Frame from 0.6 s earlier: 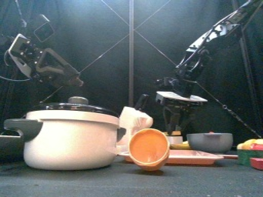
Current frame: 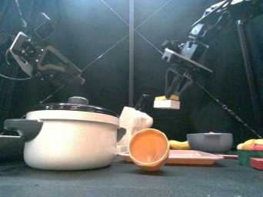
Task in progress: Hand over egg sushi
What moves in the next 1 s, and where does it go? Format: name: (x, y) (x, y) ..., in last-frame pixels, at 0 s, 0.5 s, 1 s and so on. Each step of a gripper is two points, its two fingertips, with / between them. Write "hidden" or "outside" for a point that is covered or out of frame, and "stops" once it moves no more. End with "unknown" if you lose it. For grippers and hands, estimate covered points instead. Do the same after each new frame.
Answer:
egg sushi: (167, 102) (166, 88) (141, 78)
robot's left gripper: (83, 79)/(79, 70) (92, 71)/(85, 61) (108, 71)/(101, 62)
robot's right gripper: (164, 92)/(174, 96) (169, 75)/(175, 82) (151, 66)/(151, 75)

